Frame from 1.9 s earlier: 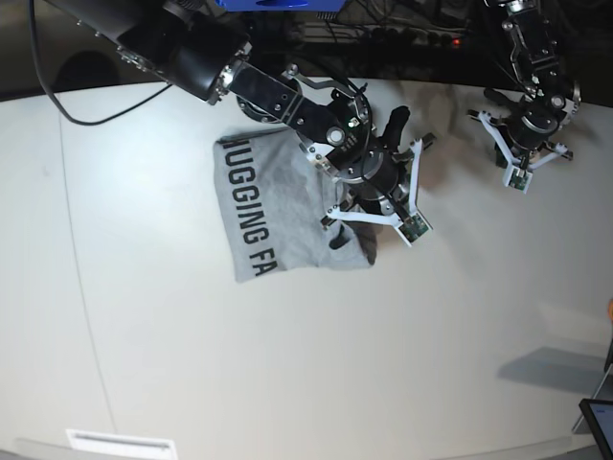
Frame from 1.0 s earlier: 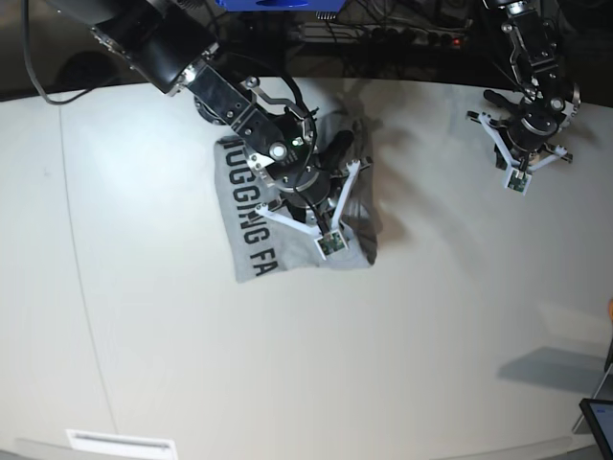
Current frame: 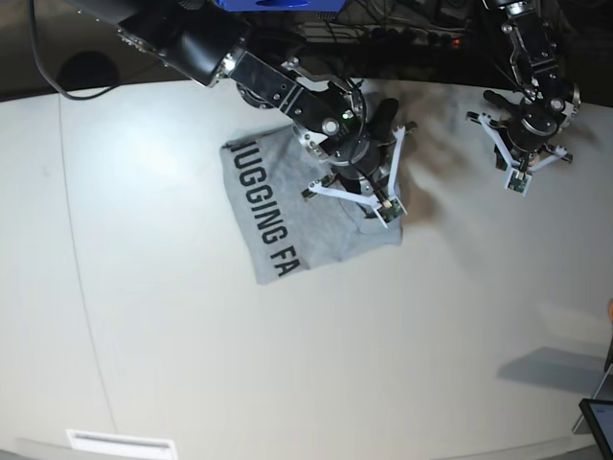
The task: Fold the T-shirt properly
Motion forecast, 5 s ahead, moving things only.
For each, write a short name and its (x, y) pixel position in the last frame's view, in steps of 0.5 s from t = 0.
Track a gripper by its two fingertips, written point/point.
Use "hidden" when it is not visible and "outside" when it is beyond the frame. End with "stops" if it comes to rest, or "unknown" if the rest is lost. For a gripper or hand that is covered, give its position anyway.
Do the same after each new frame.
robot's left gripper: (496, 157)/(495, 157) (496, 157)/(495, 157) (496, 156)/(495, 156) (496, 158)/(496, 158) (495, 135)/(495, 134) (443, 127)/(443, 127) (427, 97)/(426, 97) (473, 125)/(473, 124) (497, 122)/(497, 121) stops
robot's right gripper: (374, 187)/(373, 187) (357, 242)/(356, 243) (373, 226)/(372, 227) (367, 216)/(367, 216) (245, 236)/(244, 236) (180, 247)/(179, 246) (172, 197)/(171, 197) (236, 182)/(235, 182) (233, 164)/(232, 164) (269, 162)/(269, 162) (272, 155)/(271, 155)

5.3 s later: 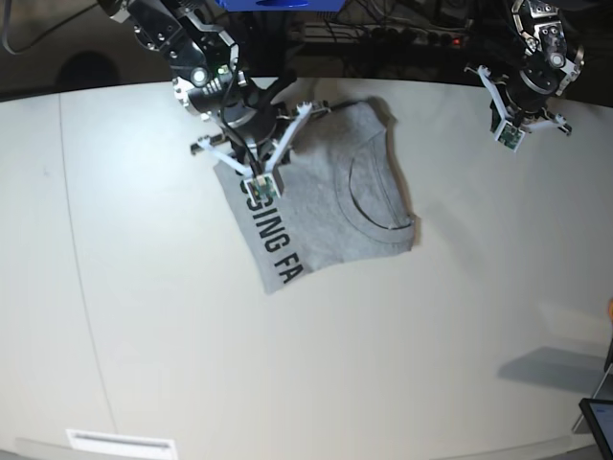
grey printed T-shirt: (319, 195) (319, 195) (319, 195) (319, 195) (320, 199) (321, 211) (322, 226) (323, 235) stops
robot's left gripper: (495, 124)/(494, 124) (444, 119)/(444, 119) (415, 96)/(414, 96) (369, 91)/(369, 90) (345, 100)/(345, 100) (389, 135)/(389, 135) (410, 187)/(410, 186) (426, 243)/(426, 243) (410, 265)/(409, 265) (451, 189)/(450, 188) (431, 196)/(430, 196)
robot's right gripper: (279, 158)/(278, 158) (228, 230)/(228, 230) (202, 228)/(201, 228) (201, 204)/(200, 204) (199, 198)/(199, 198) (206, 171)/(206, 171) (277, 133)/(276, 133) (224, 159)/(224, 159) (188, 239)/(188, 239) (189, 262)/(189, 262) (208, 272)/(208, 272)

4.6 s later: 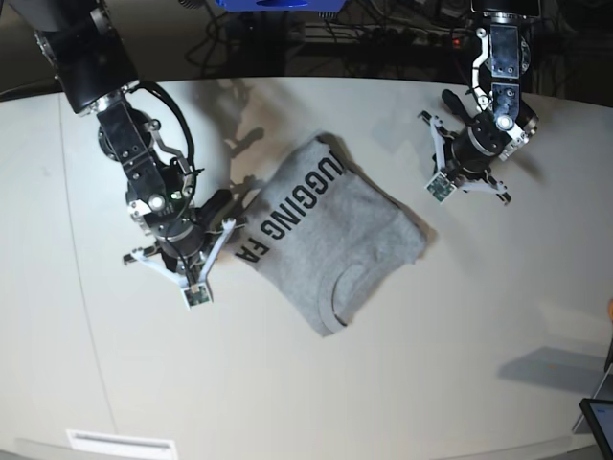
grey printed T-shirt: (323, 235) (323, 235) (322, 235) (321, 235) (320, 234) (320, 234) (320, 234) (319, 236) (303, 241) (297, 243) (297, 243)
robot's left gripper: (439, 179)/(439, 179) (428, 200)/(428, 200) (421, 232)/(421, 231) (381, 265)/(381, 264) (374, 295)/(374, 295) (427, 224)/(427, 224) (412, 217)/(412, 217) (397, 251)/(397, 251) (349, 280)/(349, 280) (354, 305)/(353, 305) (411, 298)/(411, 297)
robot's right gripper: (197, 269)/(197, 269) (212, 267)/(211, 267) (219, 243)/(218, 243) (227, 220)/(226, 220) (231, 205)/(231, 205) (182, 262)/(182, 262) (209, 264)/(208, 264) (218, 236)/(218, 237) (231, 190)/(231, 190) (218, 191)/(217, 191) (226, 212)/(225, 212)

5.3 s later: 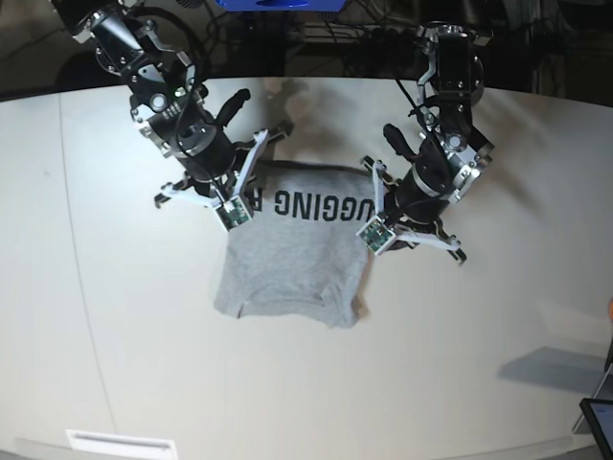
robot's left gripper: (386, 242)/(386, 242) (368, 197)/(368, 196) (361, 177)/(361, 176) (375, 205)/(375, 205) (355, 196)/(355, 196) (402, 231)/(402, 230) (406, 211)/(405, 211) (411, 145)/(410, 145) (360, 51)/(360, 51) outside outside
robot's right gripper: (249, 207)/(248, 207) (249, 205)/(249, 206) (249, 201)/(249, 201) (251, 207)/(251, 207) (259, 194)/(258, 194) (255, 209)/(254, 209) (229, 228)/(228, 228) (160, 173)/(160, 174) (146, 88)/(145, 88) outside outside

